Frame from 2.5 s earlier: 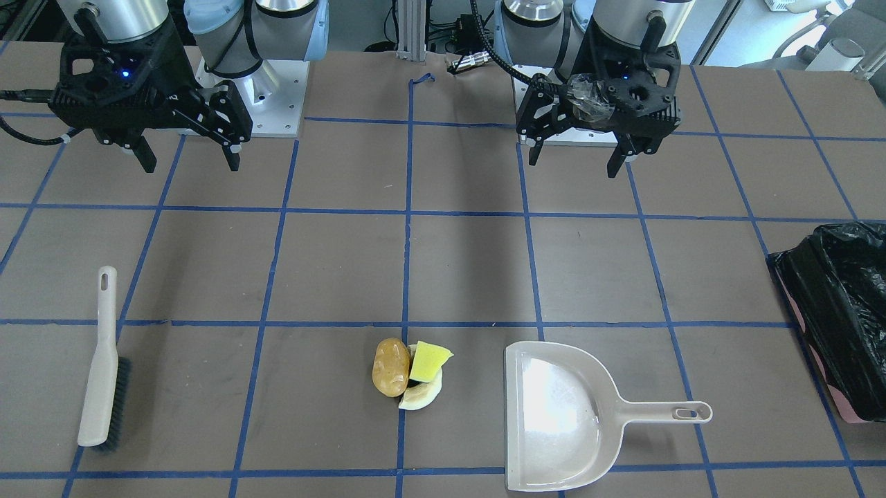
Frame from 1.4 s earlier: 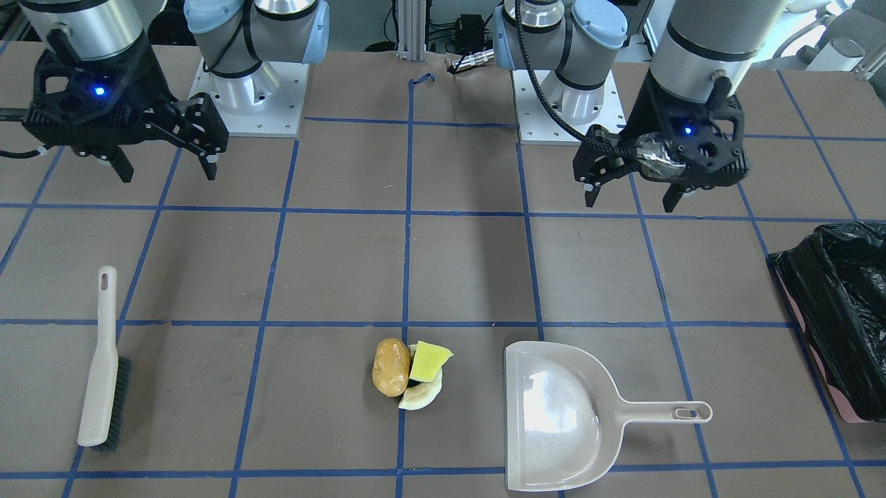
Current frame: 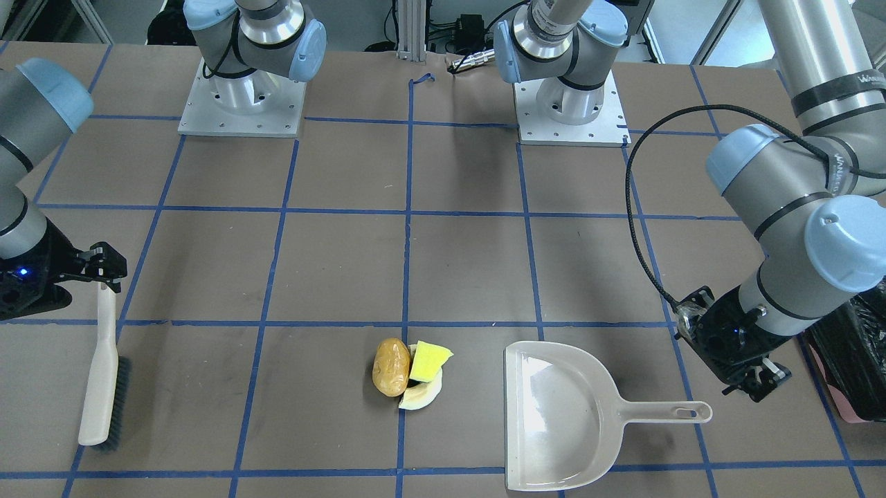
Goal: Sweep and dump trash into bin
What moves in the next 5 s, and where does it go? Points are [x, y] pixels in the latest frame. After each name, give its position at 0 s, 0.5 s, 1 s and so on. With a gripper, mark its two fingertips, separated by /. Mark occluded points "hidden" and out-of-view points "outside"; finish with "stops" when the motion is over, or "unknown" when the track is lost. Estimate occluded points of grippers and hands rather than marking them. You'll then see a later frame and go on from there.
white hand brush: [102, 368] [102, 368] [102, 368] [102, 368] [106, 371] [147, 371] [209, 369] [272, 367] [325, 349] [371, 342] [412, 349]
white dustpan: [576, 415] [576, 415] [576, 415] [576, 415] [575, 418] [574, 419] [574, 418] [573, 418] [558, 407] [550, 401] [550, 401]
brown potato: [392, 367] [392, 367] [392, 367] [392, 367] [392, 367] [392, 367] [392, 367] [392, 367] [392, 367] [408, 373] [438, 385]
yellow sponge piece: [429, 361] [429, 361] [429, 361] [429, 361] [429, 361] [429, 361] [429, 361] [429, 361] [429, 361] [445, 366] [475, 375]
pale curved fruit slice: [421, 391] [421, 391] [421, 391] [421, 391] [421, 391] [421, 391] [421, 391] [421, 391] [421, 391] [437, 397] [468, 407]
robot's left gripper: [720, 388]/[676, 338] [705, 424]/[680, 366] [681, 428]/[663, 376] [672, 432]/[657, 383] [664, 425]/[655, 393] [662, 419]/[657, 399] [664, 420]/[658, 399] [662, 418]/[656, 398] [639, 410]/[636, 389] stops
robot's right gripper: [118, 289]/[53, 303] [128, 295]/[70, 313] [133, 296]/[81, 309] [127, 301]/[97, 307] [125, 305]/[109, 309] [139, 313]/[123, 315] [213, 316]/[197, 316] [300, 304]/[285, 302] [366, 282]/[353, 279] [403, 266]/[390, 262] [440, 272]/[426, 268]

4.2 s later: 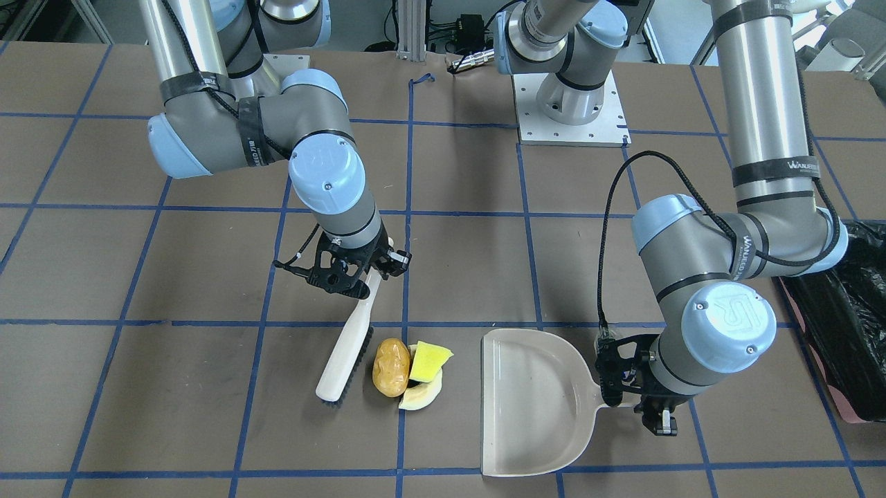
white hand brush: [350, 339] [391, 345] [431, 352] [468, 357] [503, 363] [477, 364] [396, 361] [275, 356] [188, 353] [123, 351] [111, 357]
white dustpan: [550, 401] [550, 401] [550, 401] [550, 401] [550, 401] [551, 403] [579, 407] [628, 413] [718, 386] [832, 340] [858, 276]
brown potato: [392, 367] [422, 379] [453, 391] [488, 402] [524, 414] [525, 417] [555, 424] [615, 434] [720, 407] [853, 355] hidden
yellow sponge piece: [429, 361] [459, 370] [489, 379] [522, 385] [556, 391] [559, 392] [589, 395] [644, 400] [740, 367] [863, 311] hidden
pale curved fruit slice: [421, 391] [452, 402] [483, 412] [518, 420] [554, 427] [558, 428] [587, 432] [642, 438] [743, 404] [872, 347] hidden
robot's left gripper: [636, 409]/[633, 388] [635, 409]/[631, 388] [635, 409]/[632, 389] [636, 410]/[632, 389] [637, 411]/[634, 390] [638, 411]/[635, 390] [658, 412]/[653, 391] [709, 409]/[700, 388] [814, 383]/[801, 362] outside outside
robot's right gripper: [387, 273]/[374, 269] [417, 264]/[404, 261] [461, 280]/[447, 276] [502, 288]/[488, 285] [530, 289]/[516, 287] [505, 291]/[490, 287] [434, 285]/[419, 281] [307, 275]/[291, 273] [190, 276]/[172, 276] [152, 285]/[135, 285] [137, 296]/[121, 295]

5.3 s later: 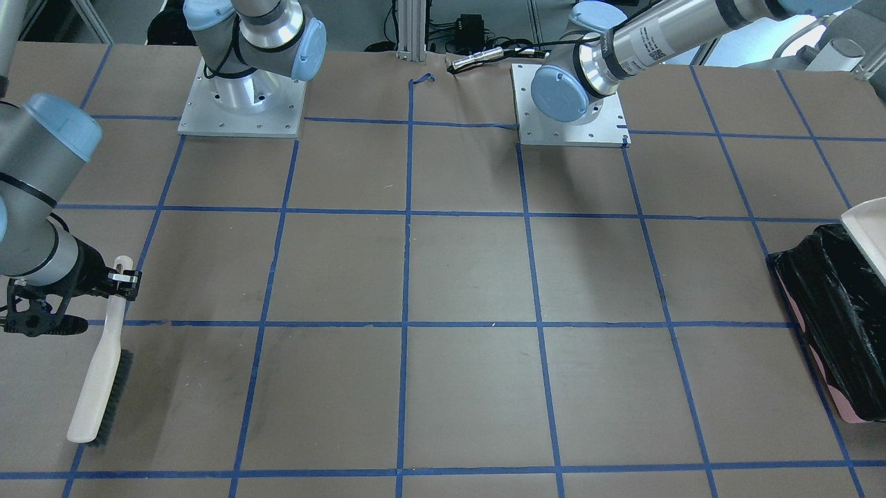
white dustpan: [874, 234] [880, 214] hidden hidden hidden [882, 246] [833, 278] [742, 339] [651, 399] [602, 425] [590, 420]
robot's left gripper: outside outside outside outside outside outside outside [871, 426]/[857, 401] [745, 439]/[735, 416] [676, 431]/[669, 409] [665, 422]/[660, 401]
robot's right gripper: [136, 296]/[119, 295] [138, 297]/[122, 296] [137, 297]/[122, 297] [141, 299]/[114, 298] [139, 297]/[80, 295] [102, 273]/[30, 269] [181, 245]/[110, 241] [210, 233]/[139, 229] [211, 199]/[139, 195] [214, 189]/[142, 186] [241, 180]/[173, 183]

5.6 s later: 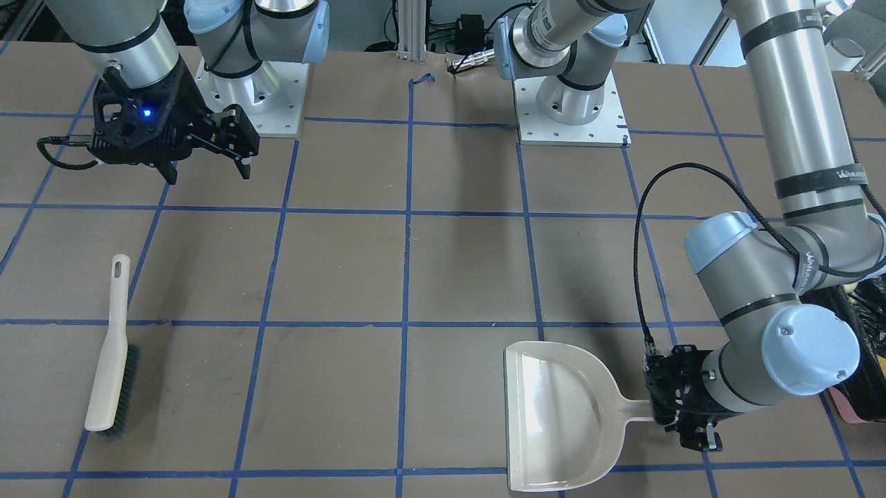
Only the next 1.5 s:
robot's left gripper: [664, 423]/[658, 396] [692, 424]/[678, 373] [724, 346]/[688, 293] [694, 248]/[643, 211]

